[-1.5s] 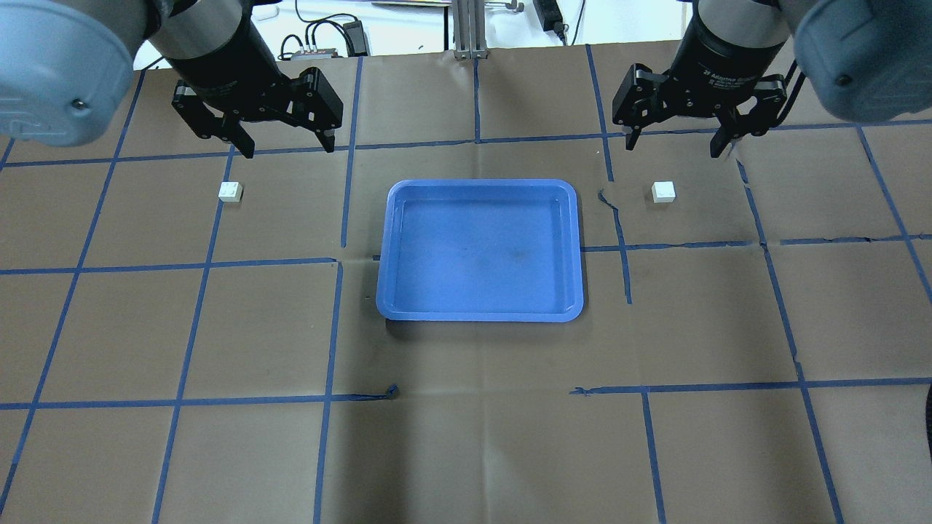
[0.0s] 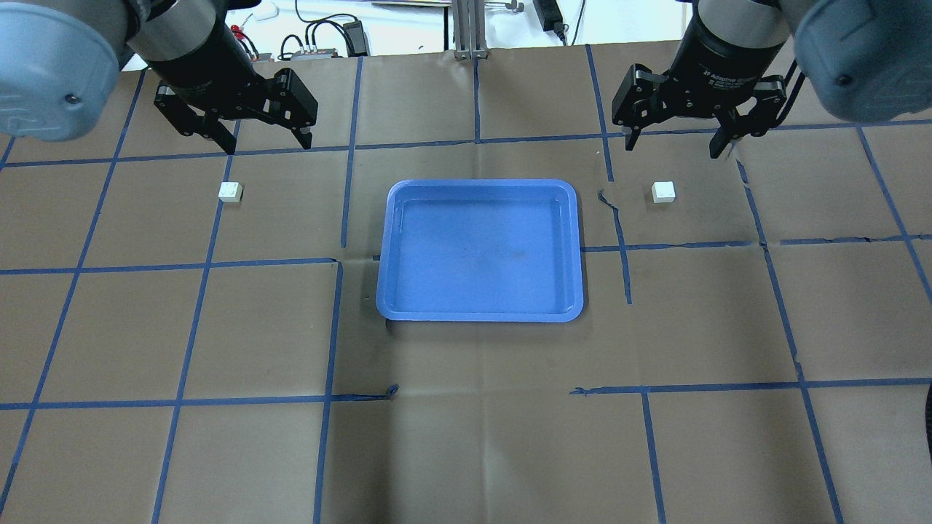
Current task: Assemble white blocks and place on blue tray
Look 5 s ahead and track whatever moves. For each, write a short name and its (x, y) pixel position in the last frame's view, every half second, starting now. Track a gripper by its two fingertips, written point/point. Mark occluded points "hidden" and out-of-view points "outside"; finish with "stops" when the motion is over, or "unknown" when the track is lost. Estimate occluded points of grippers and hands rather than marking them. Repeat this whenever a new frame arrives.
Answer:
robot's left gripper: (238, 148)/(307, 143) (243, 140)/(304, 146) (250, 150)/(303, 165) (245, 161)/(287, 185) (224, 159)/(241, 200) (215, 165)/(209, 209) (224, 169)/(212, 210) (227, 172)/(217, 213) (231, 174)/(221, 214) (233, 181)/(226, 211) (230, 183)/(226, 198)
robot's right gripper: (631, 145)/(708, 153) (629, 151)/(705, 158) (629, 154)/(704, 152) (635, 168)/(698, 143) (653, 181)/(686, 132) (718, 173)/(716, 117) (755, 162)/(732, 110) (731, 172)/(708, 125) (699, 185)/(685, 141) (686, 194)/(678, 152) (674, 208)/(667, 166)

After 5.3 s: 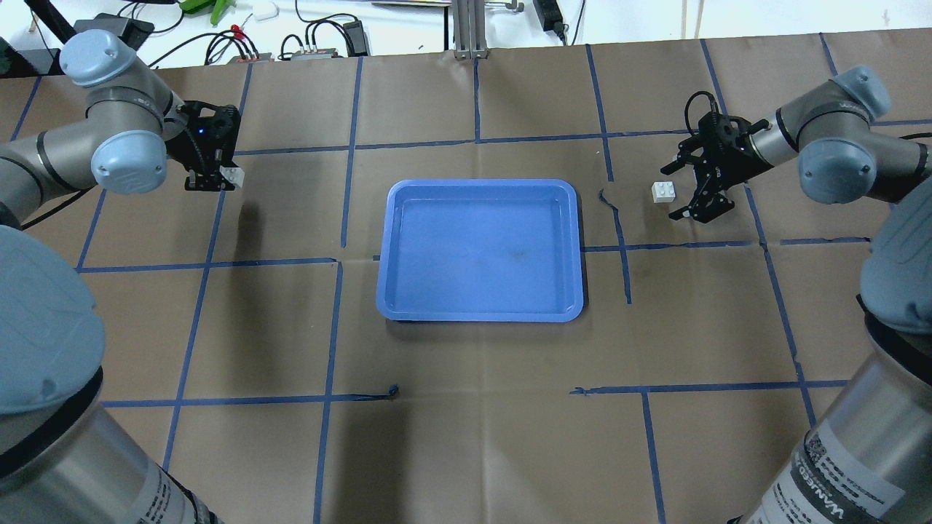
small white block: (232, 178) (310, 169) (400, 198) (453, 235) (468, 257) stops
small white block: (663, 192) (663, 192) (664, 192) (668, 181) (669, 179) (656, 202) (620, 229) (559, 236) (513, 243) (498, 249) (495, 254)
robot's left gripper: (237, 171)/(233, 187) (313, 163)/(310, 180) (411, 188)/(410, 206) (459, 233)/(459, 250) (468, 252)/(468, 269) (469, 246)/(470, 274) (451, 211)/(457, 257) (397, 207)/(407, 257) (344, 209)/(378, 257) (323, 186)/(387, 209) (282, 173)/(353, 174)
robot's right gripper: (671, 215)/(664, 174) (667, 213)/(662, 179) (665, 204)/(662, 188) (669, 192)/(667, 175) (675, 181)/(671, 164) (659, 213)/(655, 195) (624, 241)/(620, 222) (557, 247)/(555, 228) (508, 252)/(510, 234) (497, 261)/(499, 242) (496, 263)/(498, 245)

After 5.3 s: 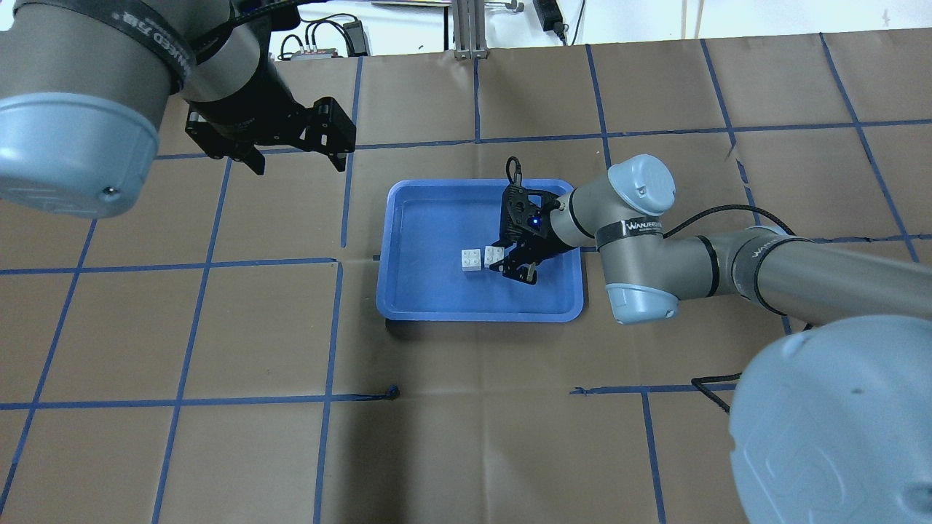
robot's left gripper: (267, 167)/(340, 163) (250, 155)/(324, 148) (248, 154)/(322, 147) (258, 154)/(331, 145) (259, 150)/(332, 141) (240, 149)/(314, 143) (233, 150)/(307, 147) stops
robot's right gripper: (494, 266)/(496, 249) (491, 272)/(493, 254) (491, 272)/(492, 254) (490, 271)/(492, 253) (490, 271)/(491, 253) (490, 271)/(491, 253) (490, 274)/(492, 251) (489, 276)/(492, 250) (491, 275)/(496, 230) (493, 271)/(500, 225) (503, 268)/(510, 223)

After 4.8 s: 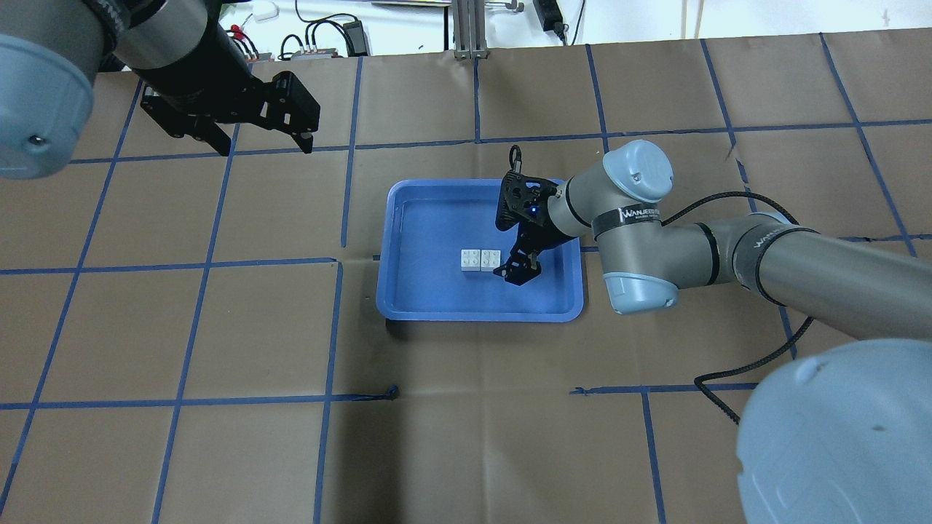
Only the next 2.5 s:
robot's right gripper: (498, 271)/(505, 225) (520, 256)/(532, 211) (549, 223)/(584, 187) (568, 200)/(622, 178) (597, 184)/(661, 170) (627, 170)/(698, 160)

